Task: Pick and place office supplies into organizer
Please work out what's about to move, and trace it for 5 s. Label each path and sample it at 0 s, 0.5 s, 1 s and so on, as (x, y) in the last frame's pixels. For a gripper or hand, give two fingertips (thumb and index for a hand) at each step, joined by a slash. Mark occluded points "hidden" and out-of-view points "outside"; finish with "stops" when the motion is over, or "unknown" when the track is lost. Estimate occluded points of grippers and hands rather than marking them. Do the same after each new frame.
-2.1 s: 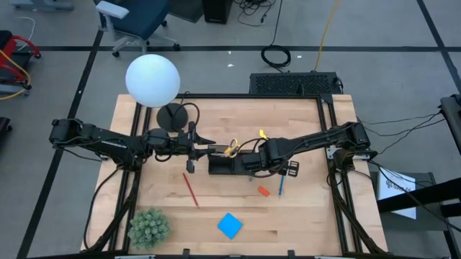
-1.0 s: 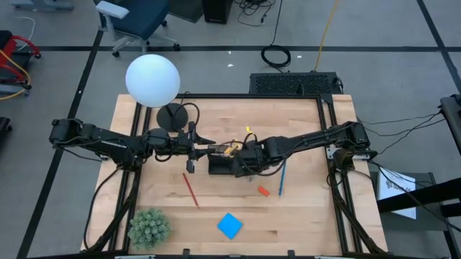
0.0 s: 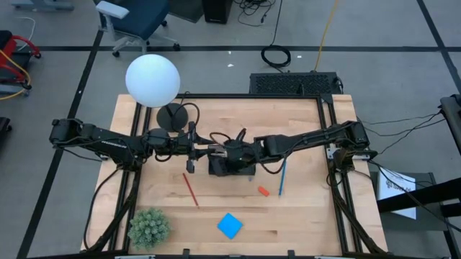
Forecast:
robot's right gripper: (213, 172)/(219, 171) (257, 169)/(265, 169) (266, 171)/(274, 172) (279, 169)/(287, 171) (281, 173)/(288, 174) (276, 167)/(282, 168) (268, 167)/(274, 168) (269, 165)/(275, 166) (280, 165)/(287, 166) (282, 169)/(289, 170) (279, 171)/(286, 173)

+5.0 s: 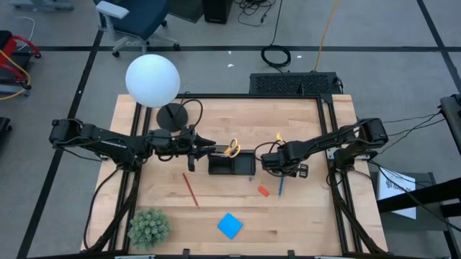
blue pencil: (282, 178) (282, 178) (282, 179) (281, 179) (281, 179) (282, 180) (286, 180) (291, 181) stops
robot's right gripper: (279, 171)/(286, 173) (279, 173)/(285, 174) (278, 174)/(284, 174) (279, 174)/(284, 174) (282, 174)/(284, 174) (283, 174)/(283, 174) (284, 175)/(284, 175) stops

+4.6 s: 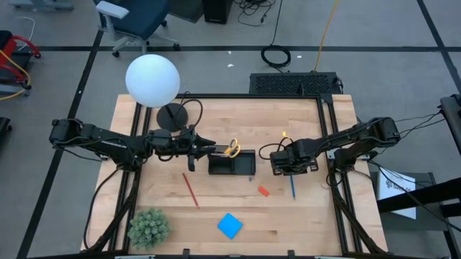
human hand on the left: outside outside outside outside (112, 9)/(113, 8) (137, 15)/(132, 19) outside outside outside outside outside
human hand on the right: outside outside outside (81, 111)/(81, 118) (138, 69)/(134, 77) (215, 17)/(212, 22) (241, 11)/(238, 14) (257, 7)/(253, 9) outside outside outside

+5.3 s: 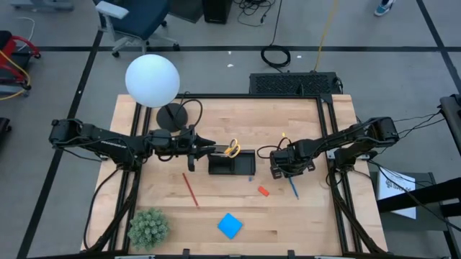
robot's right gripper: (290, 177)/(291, 177) (290, 178)/(291, 177) (291, 178)/(291, 178) (291, 178)/(291, 178) (289, 177)/(289, 177) (289, 174)/(289, 174) (284, 174)/(284, 174) (280, 172)/(282, 171) (279, 165)/(284, 163) (285, 165)/(288, 162) (283, 166)/(286, 164)

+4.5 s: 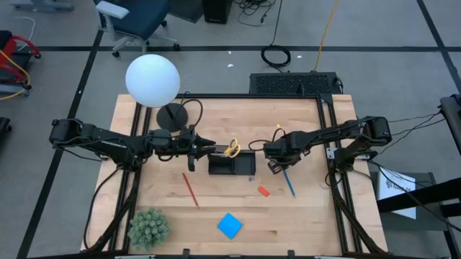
robot's right gripper: (285, 165)/(288, 162) (283, 166)/(286, 164) (279, 170)/(283, 168) (280, 172)/(284, 170) (281, 176)/(285, 174) (283, 177)/(286, 174) (284, 176)/(284, 176) (285, 177)/(285, 177) (283, 177)/(283, 177) (284, 172)/(284, 172) (283, 168)/(283, 168)

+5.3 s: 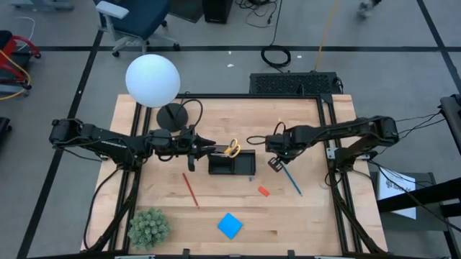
robot's right gripper: (283, 159)/(283, 159) (292, 165)/(294, 163) (288, 173)/(292, 166) (283, 168)/(289, 163) (277, 165)/(284, 161) (279, 169)/(286, 165) (279, 170)/(284, 166) stops

